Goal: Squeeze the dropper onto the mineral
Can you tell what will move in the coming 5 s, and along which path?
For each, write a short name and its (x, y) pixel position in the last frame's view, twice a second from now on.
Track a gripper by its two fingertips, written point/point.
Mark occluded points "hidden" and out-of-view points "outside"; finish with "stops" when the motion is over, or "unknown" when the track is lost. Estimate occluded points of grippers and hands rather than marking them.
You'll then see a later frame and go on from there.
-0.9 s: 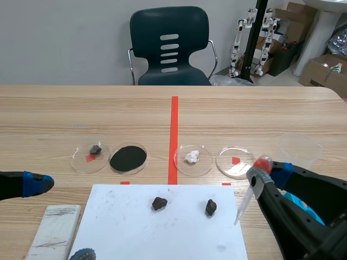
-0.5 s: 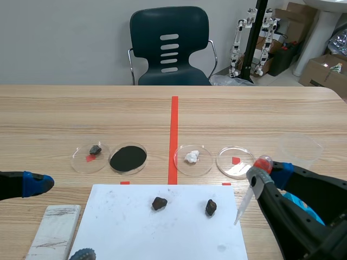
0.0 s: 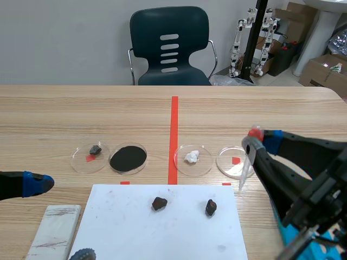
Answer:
clear plastic dropper with red bulb: (249, 153) (218, 131) (195, 119) (195, 116) (197, 122) stops
right gripper: (247, 141)/(260, 135) (216, 119)/(227, 113) (192, 108)/(201, 104) (192, 105)/(200, 102) (195, 111)/(203, 108) stops

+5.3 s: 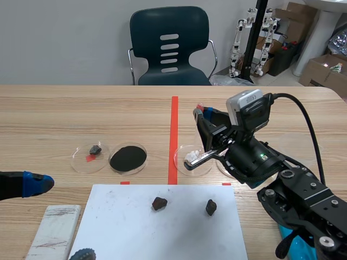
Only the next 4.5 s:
clear plastic dropper with red bulb: (197, 123) (196, 120) (195, 123) (195, 115) (222, 105) (236, 148) (234, 188) (223, 196) stops
right gripper: (196, 112)/(202, 110) (195, 109)/(201, 107) (194, 111)/(200, 109) (194, 102)/(200, 100) (221, 95)/(231, 90) (235, 140)/(247, 135) (231, 181)/(245, 176) (219, 191)/(232, 185) stops

